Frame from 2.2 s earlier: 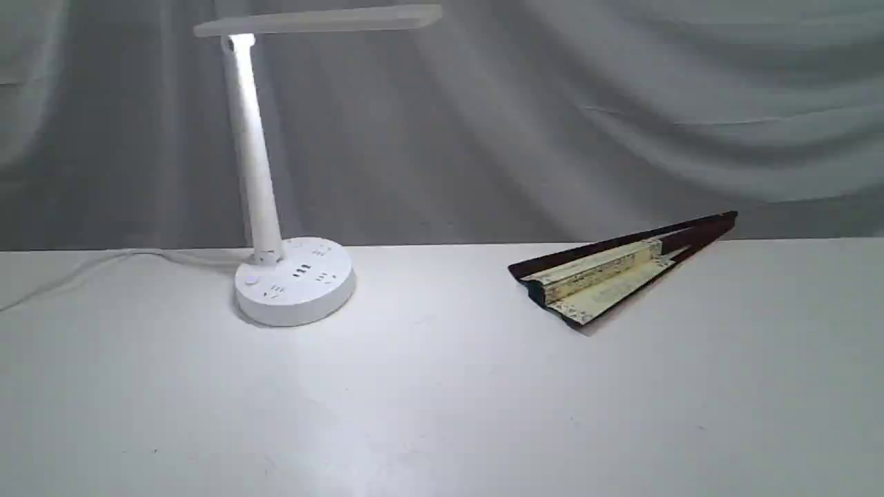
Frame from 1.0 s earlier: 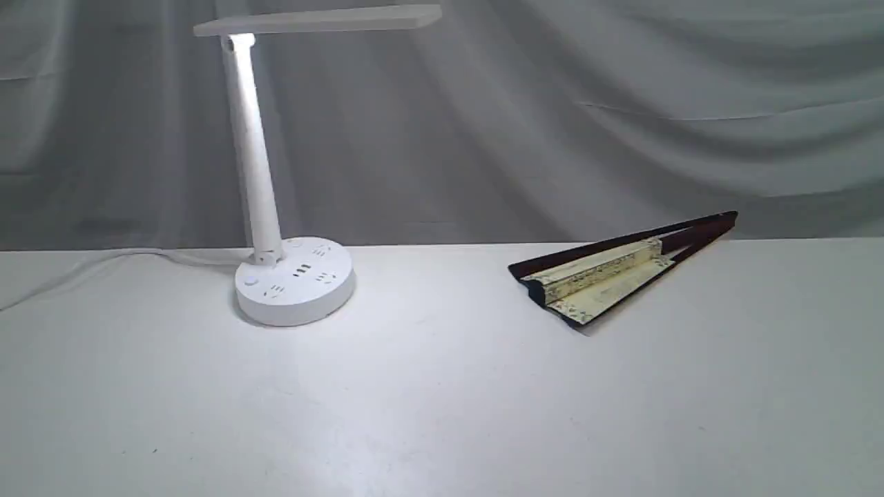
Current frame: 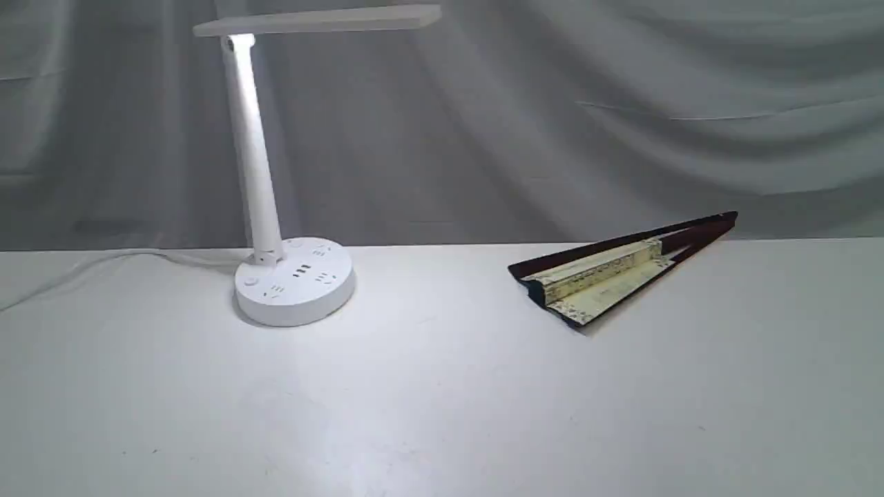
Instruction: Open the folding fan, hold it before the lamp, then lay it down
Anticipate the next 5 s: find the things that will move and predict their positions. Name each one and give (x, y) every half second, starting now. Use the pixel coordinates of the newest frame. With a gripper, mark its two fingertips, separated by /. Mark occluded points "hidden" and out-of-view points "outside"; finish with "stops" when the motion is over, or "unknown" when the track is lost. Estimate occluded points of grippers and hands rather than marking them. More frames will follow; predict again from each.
robot's left gripper: outside outside outside outside outside/(8, 341) (23, 375)/(39, 373) (38, 380)/(53, 378) stops
robot's right gripper: outside outside outside (877, 282)/outside (782, 252)/(814, 255) (723, 260)/(723, 260) (644, 268)/(644, 268) (587, 281)/(587, 281) (587, 297)/(587, 297) (574, 289)/(574, 289) (563, 305)/(563, 305)

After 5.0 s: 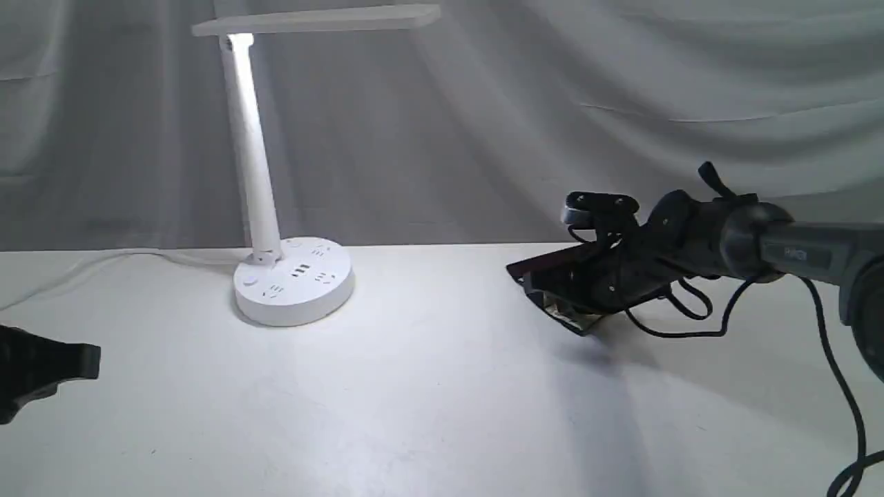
cream and maroon folding fan: (613, 272) (607, 282) (599, 292) (590, 299) (585, 299) (582, 296) (579, 299) (580, 307) (583, 314) stops
robot's right gripper: (563, 305)/(563, 305) (562, 327)/(562, 327) (540, 343)/(540, 343) (535, 329)/(535, 329) (593, 310)/(593, 310) (593, 318)/(593, 318) (593, 314)/(593, 314) (590, 336)/(590, 336) (529, 367)/(529, 367) (566, 295)/(571, 294) (552, 269)/(603, 258)

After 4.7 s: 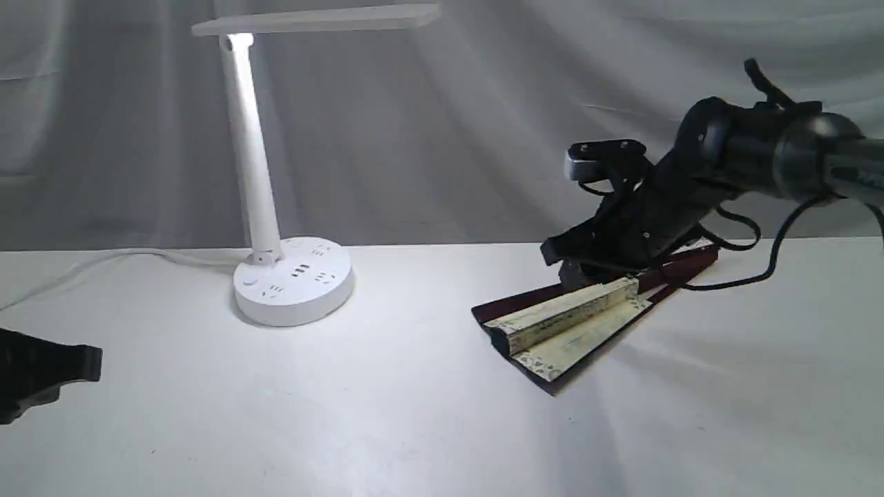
cream and maroon folding fan: (584, 315) (584, 315) (586, 315) (590, 316) (634, 335) (635, 347) stops
robot's left gripper: (40, 387)/(55, 385) (40, 387)/(55, 385) (40, 387)/(55, 385) (40, 387)/(55, 385) (40, 387)/(55, 385) (43, 387)/(58, 385) (44, 387)/(59, 384) (48, 408)/(64, 405) (92, 414)/(107, 413) (113, 395)/(127, 394) (113, 394)/(128, 393)
robot's right gripper: (564, 282)/(599, 277) (555, 295)/(595, 273) (539, 317)/(564, 282) (531, 349)/(546, 308) (542, 333)/(588, 320) (523, 312)/(573, 317) (529, 284)/(580, 289) (620, 280)/(656, 285) (716, 263)/(750, 273) (665, 292)/(689, 306) (661, 330)/(685, 343)

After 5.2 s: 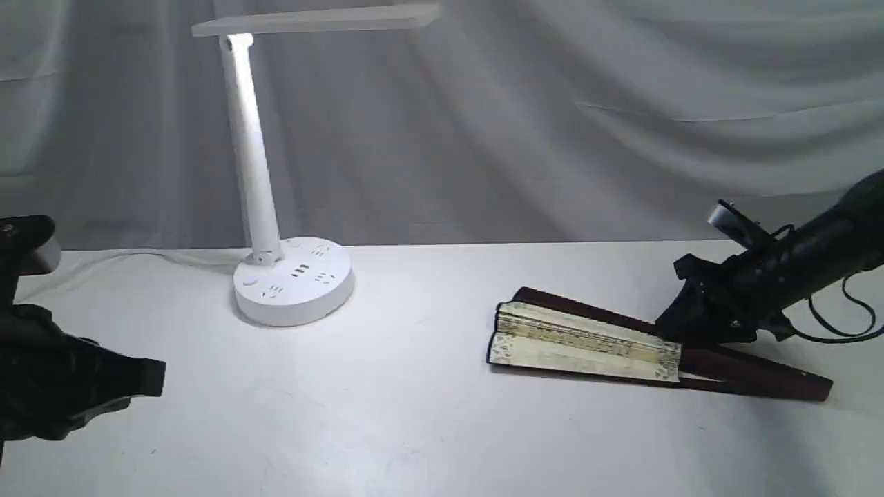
cream and maroon folding fan: (633, 349) (630, 352) (603, 357) (580, 359) (564, 345) (547, 314) (540, 302) (539, 313) (543, 356) (538, 380) (534, 384)
robot's left gripper: (113, 394)/(128, 393) (114, 391)/(128, 391) (114, 391)/(128, 390) (114, 391)/(128, 390) (114, 391)/(128, 390) (104, 406)/(119, 406) (109, 388)/(124, 388) (112, 390)/(126, 390) (108, 414)/(113, 415) (47, 398)/(52, 398) (69, 379)/(80, 376)
robot's right gripper: (659, 331)/(682, 344) (649, 333)/(670, 349) (619, 335)/(641, 351) (604, 353)/(625, 364) (598, 342)/(607, 347) (573, 301)/(577, 305) (559, 287)/(561, 292) (562, 299)/(565, 304) (570, 346)/(573, 351) (577, 367)/(580, 373) (575, 383)/(577, 389)

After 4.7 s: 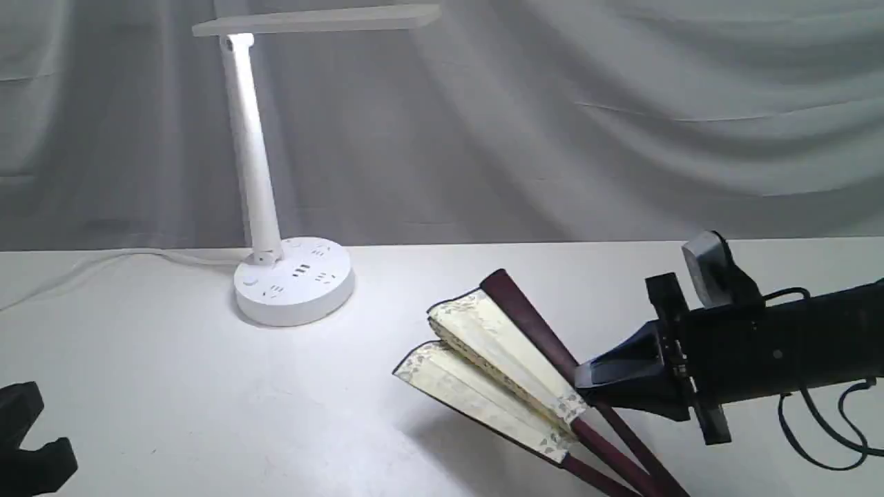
cream and maroon folding fan: (536, 391) (533, 378) (531, 370) (528, 361) (528, 352) (528, 348) (512, 352) (501, 353) (511, 357) (525, 365) (526, 358)
robot's left gripper: (27, 394)/(31, 394) (123, 405)/(153, 395) (278, 418)/(298, 375) (404, 389)/(412, 341) (477, 366)/(478, 317) (472, 378)/(474, 333) (459, 354)/(458, 320) (464, 349)/(463, 326) (473, 332)/(473, 331) (487, 343)/(487, 342) (476, 334)/(475, 333)
robot's right gripper: (577, 384)/(579, 389) (573, 377)/(576, 383) (573, 376)/(576, 382) (571, 360)/(573, 365) (573, 353)/(575, 358) (572, 344)/(574, 349) (547, 360)/(549, 365) (543, 355)/(545, 360) (537, 341)/(549, 369) (535, 329)/(547, 362) (540, 327)/(541, 334)

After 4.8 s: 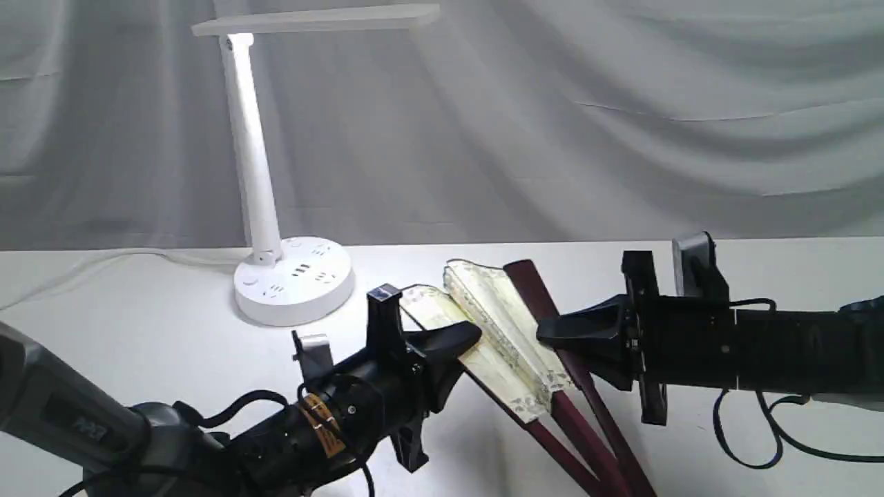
cream and maroon folding fan: (524, 363) (532, 349) (539, 331) (544, 292) (540, 270) (532, 262) (522, 265) (516, 253) (487, 217) (458, 180) (430, 144)
robot's left gripper: (479, 336)/(479, 335) (464, 326)/(464, 324) (439, 312)/(438, 310) (389, 284)/(388, 283) (347, 285)/(346, 283) (324, 289)/(324, 287) (309, 295)/(308, 293) (304, 279)/(304, 277) (286, 232)/(285, 230) (244, 192)/(243, 189) (186, 158)/(185, 154)
robot's right gripper: (539, 333)/(541, 344) (543, 323)/(545, 330) (614, 300)/(615, 307) (679, 282)/(680, 289) (719, 273)/(719, 280) (728, 274)/(728, 282) (725, 288)/(725, 296) (726, 283)/(725, 291) (738, 235)/(736, 244) (715, 201)/(714, 210) (661, 179)/(660, 188)

